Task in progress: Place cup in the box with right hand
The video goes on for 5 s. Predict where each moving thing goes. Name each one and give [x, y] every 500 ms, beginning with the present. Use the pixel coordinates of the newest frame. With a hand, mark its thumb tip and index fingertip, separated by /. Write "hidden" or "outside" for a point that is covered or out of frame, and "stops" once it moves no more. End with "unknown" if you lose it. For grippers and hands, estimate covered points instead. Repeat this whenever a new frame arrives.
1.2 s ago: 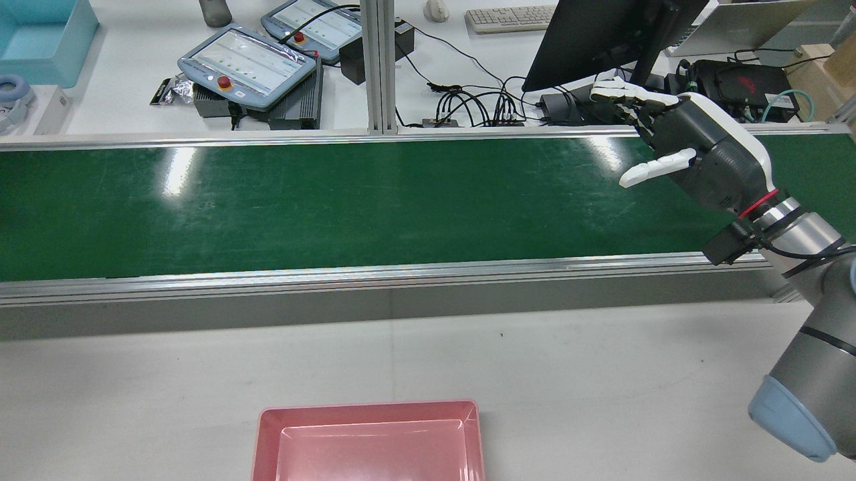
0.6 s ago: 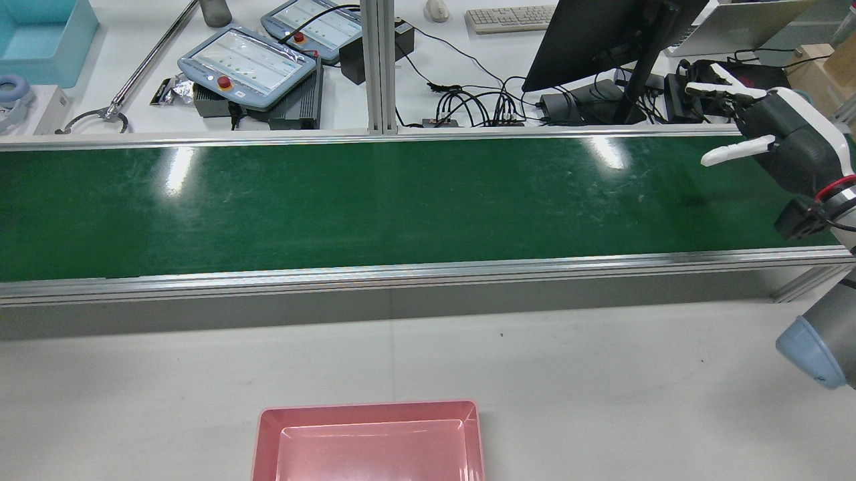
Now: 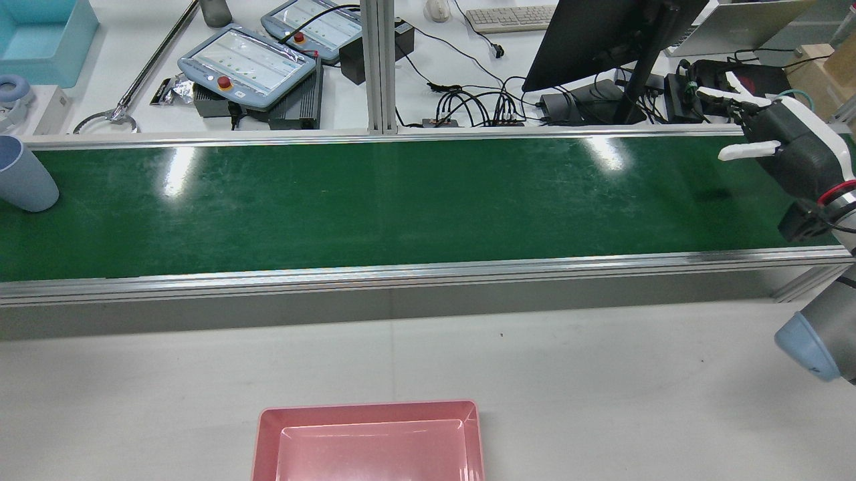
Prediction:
blue plastic cup: [19, 174] [104, 171] [189, 168] [274, 165] [358, 162] [442, 160] [525, 158] [599, 156] [664, 154] [685, 149] [643, 173]
five-fingered robot hand: [720, 156]/[698, 90] [714, 157]/[693, 90] [709, 158]/[689, 90] [704, 159]/[684, 90] [692, 166]/[671, 97] [680, 173]/[659, 105] [669, 180]/[647, 112] [670, 183]/[644, 114] [663, 179]/[644, 121] [654, 174]/[644, 138] [624, 212]/[601, 177]
human hand on the right: outside outside outside outside outside outside [546, 3]/[551, 11] [546, 3]/[551, 11] [543, 2]/[550, 9] [518, 2]/[529, 10] [508, 4]/[520, 13]

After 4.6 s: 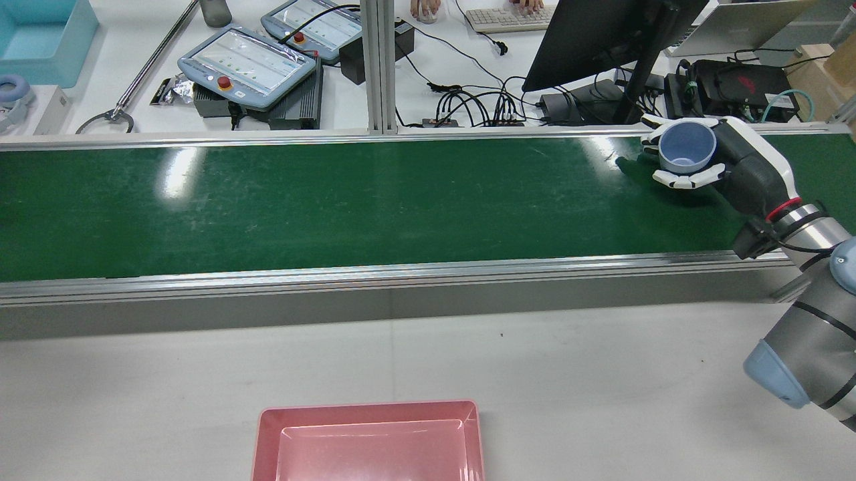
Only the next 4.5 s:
blue plastic cup: [686, 148] [633, 178] [580, 209] [483, 348] [435, 437] [430, 470] [438, 467] [439, 457] stops
five-fingered robot hand: [654, 175]/[643, 140] [617, 220]/[592, 185] [580, 266]/[541, 230] [476, 400]/[435, 359] [455, 470]/[367, 417] [462, 480]/[348, 427] [457, 480]/[347, 435] [468, 431]/[375, 338] [532, 324]/[474, 205] [649, 184]/[633, 92]
human hand on the right: [511, 3]/[523, 12] [507, 4]/[520, 14] [503, 5]/[516, 15] [502, 5]/[515, 16] [505, 5]/[517, 15] [497, 24]/[510, 30] outside outside outside outside

